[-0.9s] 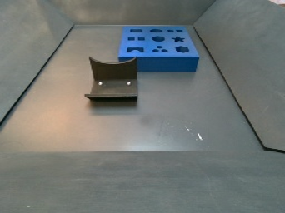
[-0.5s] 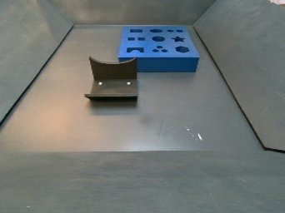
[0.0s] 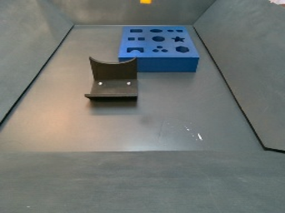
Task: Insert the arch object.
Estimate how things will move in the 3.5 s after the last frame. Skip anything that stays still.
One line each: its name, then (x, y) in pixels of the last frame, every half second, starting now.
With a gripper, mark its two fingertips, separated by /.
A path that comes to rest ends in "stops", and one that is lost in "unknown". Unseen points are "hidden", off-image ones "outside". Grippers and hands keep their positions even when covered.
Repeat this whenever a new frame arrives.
orange arch block: (146, 1) (142, 4) (139, 7) (136, 15) (130, 26) (130, 31) (133, 34) (135, 36)
robot gripper: outside outside outside outside (129, 25)/(129, 20) (130, 27)/(130, 23) (133, 31)/(133, 27) (136, 35)/(136, 30)

